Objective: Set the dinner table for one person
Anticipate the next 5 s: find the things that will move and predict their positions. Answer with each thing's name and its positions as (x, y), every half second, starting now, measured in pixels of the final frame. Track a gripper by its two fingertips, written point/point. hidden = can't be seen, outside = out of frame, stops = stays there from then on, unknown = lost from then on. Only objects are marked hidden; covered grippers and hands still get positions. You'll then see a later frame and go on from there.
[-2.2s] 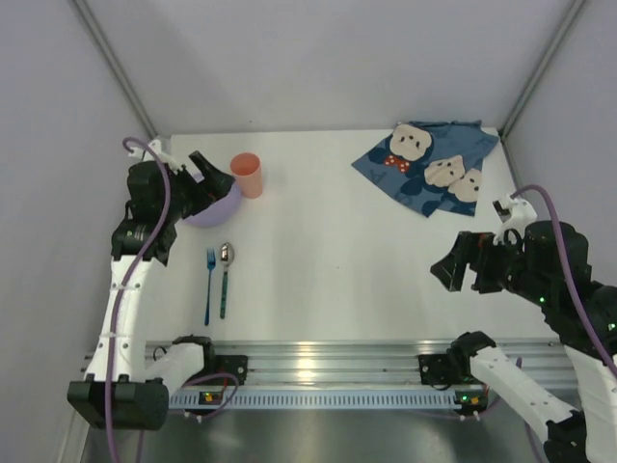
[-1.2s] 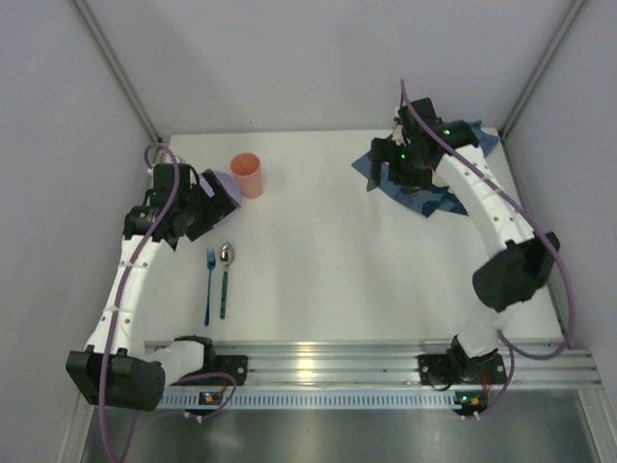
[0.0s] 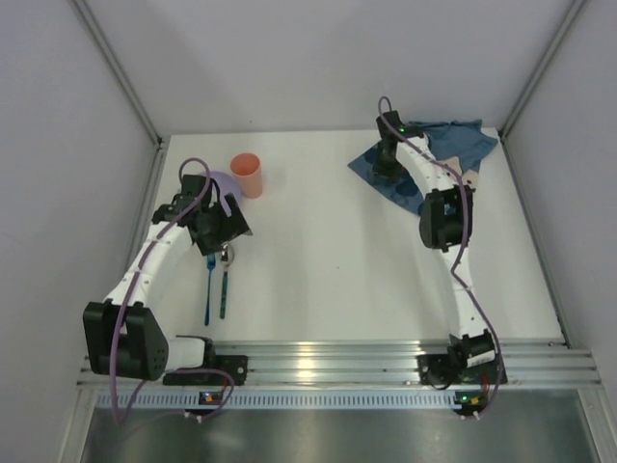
blue cartoon placemat: (424, 165) (413, 176) (374, 223) (360, 244) (360, 244) (360, 244) (360, 244) (359, 246) (358, 251) (358, 255) (357, 257)
robot's left gripper: (224, 248)/(250, 233) (227, 246)/(253, 232) (240, 239)/(266, 228) (280, 263)/(307, 262) (294, 232)/(319, 234) (298, 233)/(309, 234) (308, 235)/(308, 235) (290, 235)/(290, 235) (255, 239)/(255, 239) (254, 252)/(254, 252) (229, 247)/(252, 239)
robot's right gripper: (376, 183)/(384, 185) (379, 192)/(379, 192) (342, 267)/(344, 266) (363, 232)/(396, 236) (407, 242)/(438, 253) (402, 247)/(429, 258) (409, 246)/(409, 247) (432, 247)/(432, 247) (459, 259)/(459, 259) (459, 270)/(460, 271) (448, 248)/(478, 263)

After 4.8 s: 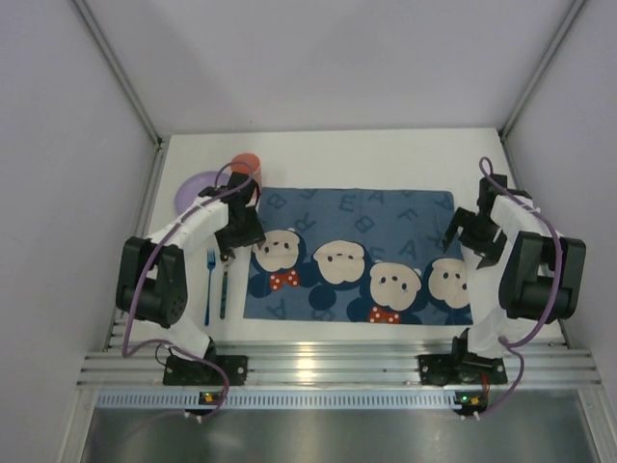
purple plate: (208, 199) (208, 199) (208, 199) (208, 199) (208, 199) (211, 189) (190, 181) (265, 187) (346, 238) (358, 248) (358, 248)
robot's left gripper: (235, 256)/(258, 248) (217, 235)/(239, 225) (190, 229)/(209, 215) (186, 235)/(203, 219) (189, 235)/(203, 220) (192, 210)/(192, 210) (164, 203)/(164, 203) (231, 202)/(231, 202) (322, 242)/(322, 242) (310, 240)/(323, 240) (225, 157)/(242, 148)
robot's right gripper: (447, 252)/(478, 267) (422, 242)/(447, 253) (395, 234)/(416, 242) (392, 229)/(412, 236) (398, 207)/(421, 215) (400, 222)/(422, 231) (398, 222)/(421, 231) (395, 223)/(418, 232) (400, 243)/(424, 251) stops

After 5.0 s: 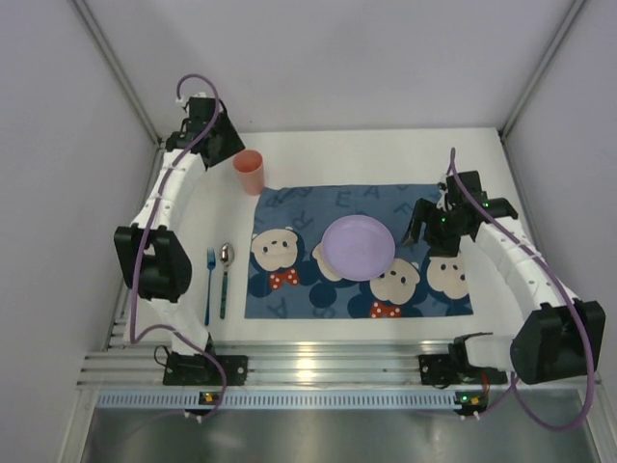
salmon pink cup: (249, 172) (249, 172) (254, 161) (290, 173) (325, 186) (341, 194) (420, 183) stops
robot's left gripper: (225, 157)/(242, 148) (228, 177)/(239, 171) (238, 161)/(238, 161) (299, 161)/(299, 161) (308, 177)/(308, 177) (294, 169)/(326, 173) (259, 206)/(293, 205) (234, 213)/(266, 205) (215, 247)/(244, 234) (215, 282)/(239, 272) (232, 275)/(233, 275)
robot's right gripper: (402, 244)/(426, 253) (402, 240)/(426, 249) (389, 215)/(413, 223) (317, 171)/(341, 174) (333, 190)/(336, 190) (353, 198)/(354, 198) (433, 189)/(434, 189) (431, 190)/(441, 193) (424, 173)/(457, 182) (429, 185)/(463, 198) (425, 189)/(459, 202)

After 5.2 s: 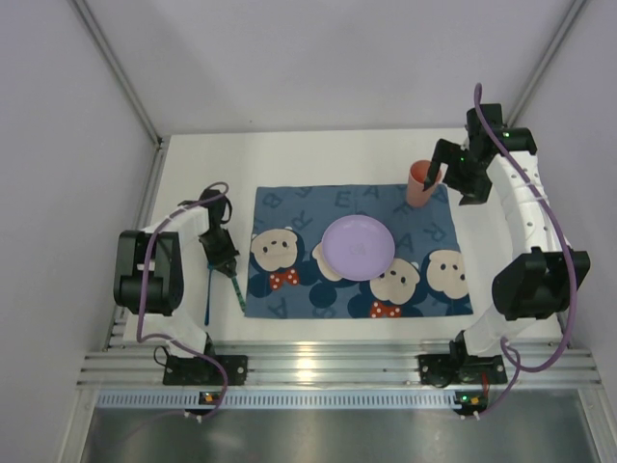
green-handled spoon: (232, 274) (263, 233) (294, 196) (302, 194) (322, 190) (380, 206) (406, 245) (414, 252) (419, 252) stops
robot's left gripper: (232, 275)/(233, 275) (227, 216)/(228, 216) (294, 197)/(295, 196) (306, 190)/(307, 190) (307, 192)/(311, 190) (289, 201)/(310, 194) (256, 216)/(276, 207) (239, 228)/(259, 219) (222, 237)/(243, 227) (199, 265)/(212, 257) (202, 277)/(213, 272)
robot's right gripper: (425, 189)/(459, 202) (340, 211)/(368, 214) (303, 213)/(323, 216) (306, 222)/(309, 223) (317, 222)/(317, 222) (393, 228)/(393, 228) (411, 273)/(411, 273) (415, 272)/(419, 273) (416, 267)/(446, 271) (414, 255)/(444, 260) (416, 255)/(446, 260)

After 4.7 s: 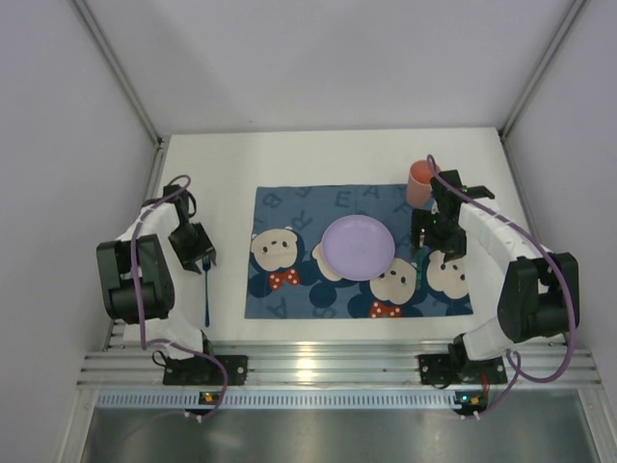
blue fork: (206, 286) (207, 286) (213, 284) (213, 258) (267, 235) (288, 240) stops
robot's left gripper: (201, 272)/(214, 264) (204, 278)/(211, 275) (210, 276)/(210, 276) (209, 250)/(209, 250) (267, 218)/(267, 218) (291, 229)/(291, 229) (288, 235)/(293, 235) (272, 215)/(284, 214) (235, 223)/(268, 225) (198, 246)/(231, 243) (199, 229)/(230, 225)
robot's right gripper: (414, 255)/(444, 260) (415, 256)/(445, 261) (412, 254)/(441, 259) (412, 251)/(441, 256) (412, 251)/(441, 256) (415, 251)/(445, 257) (416, 254)/(447, 261) (414, 251)/(448, 258) (422, 239)/(454, 237) (420, 246)/(450, 239) (413, 244)/(443, 236)

